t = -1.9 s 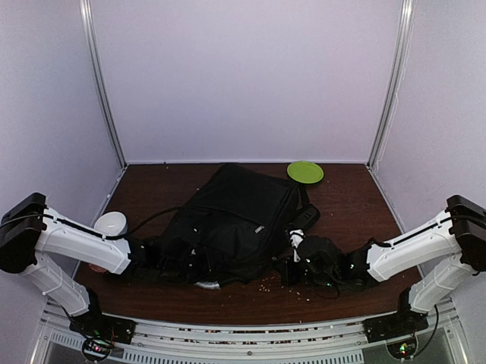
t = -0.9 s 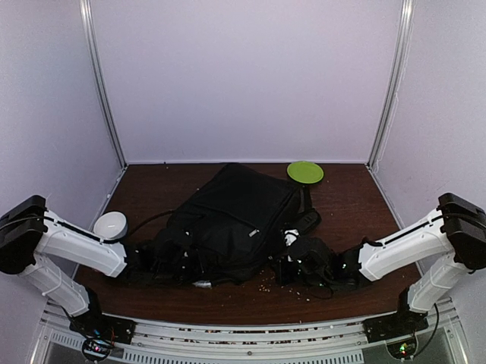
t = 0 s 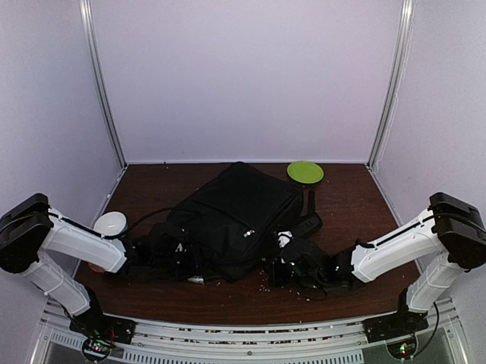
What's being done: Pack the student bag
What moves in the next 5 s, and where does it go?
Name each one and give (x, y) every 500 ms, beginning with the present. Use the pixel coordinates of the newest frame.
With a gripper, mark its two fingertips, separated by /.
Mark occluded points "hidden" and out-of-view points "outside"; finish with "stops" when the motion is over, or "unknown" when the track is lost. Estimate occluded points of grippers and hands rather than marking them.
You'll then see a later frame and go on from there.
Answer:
black backpack: (235, 221) (235, 221) (235, 221) (235, 221) (235, 221) (235, 221) (235, 221) (235, 221) (237, 223) (245, 230) (249, 233)
left gripper: (200, 265)/(198, 256) (200, 265)/(198, 256) (199, 265)/(198, 256) (199, 265)/(197, 256) (198, 265)/(197, 256) (205, 266)/(204, 252) (183, 224)/(175, 209) (186, 212)/(180, 200) (199, 224)/(198, 212) (204, 229)/(204, 215) (208, 227)/(208, 212)
right gripper: (264, 267)/(264, 260) (266, 264)/(265, 257) (268, 260)/(267, 253) (269, 258)/(268, 251) (268, 257)/(267, 250) (276, 259)/(283, 248) (300, 238)/(303, 225) (283, 220)/(287, 208) (266, 209)/(273, 197) (288, 227)/(294, 212) (298, 232)/(304, 216)

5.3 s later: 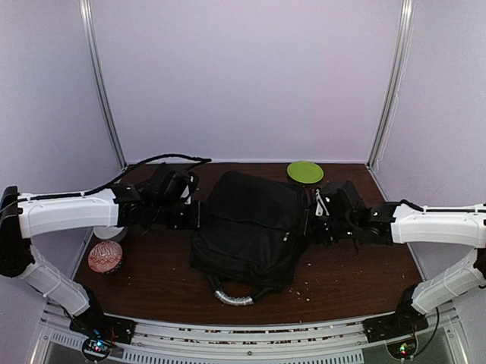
black backpack: (250, 231) (239, 232) (238, 232) (238, 232) (246, 224) (253, 216) stops
left gripper: (209, 222)/(209, 208) (195, 232)/(195, 217) (194, 235)/(191, 219) (209, 252)/(207, 238) (216, 245)/(213, 232) (223, 238)/(218, 225) (202, 221)/(199, 209) (173, 200)/(173, 189) (144, 179)/(147, 167) (120, 156)/(125, 139) (97, 132)/(102, 111)
right gripper: (298, 229)/(303, 213) (280, 230)/(283, 213) (297, 219)/(303, 205) (292, 249)/(299, 240) (283, 249)/(290, 239) (274, 249)/(282, 237) (301, 228)/(308, 214) (340, 201)/(345, 183) (376, 174)/(379, 153) (397, 145)/(400, 122) (418, 116)/(420, 91)

